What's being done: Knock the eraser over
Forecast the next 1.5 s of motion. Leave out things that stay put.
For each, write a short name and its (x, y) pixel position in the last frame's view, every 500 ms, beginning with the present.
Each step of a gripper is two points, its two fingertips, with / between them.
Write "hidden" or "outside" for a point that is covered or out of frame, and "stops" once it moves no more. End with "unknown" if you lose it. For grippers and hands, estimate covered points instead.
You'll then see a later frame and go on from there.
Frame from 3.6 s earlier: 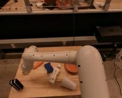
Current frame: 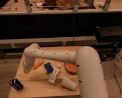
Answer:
black and white eraser: (16, 84) (17, 87) (17, 90) (18, 95)
robot's right gripper: (26, 72)/(24, 73) (23, 75)/(20, 76) (17, 80)/(16, 81) (14, 93)/(13, 94)

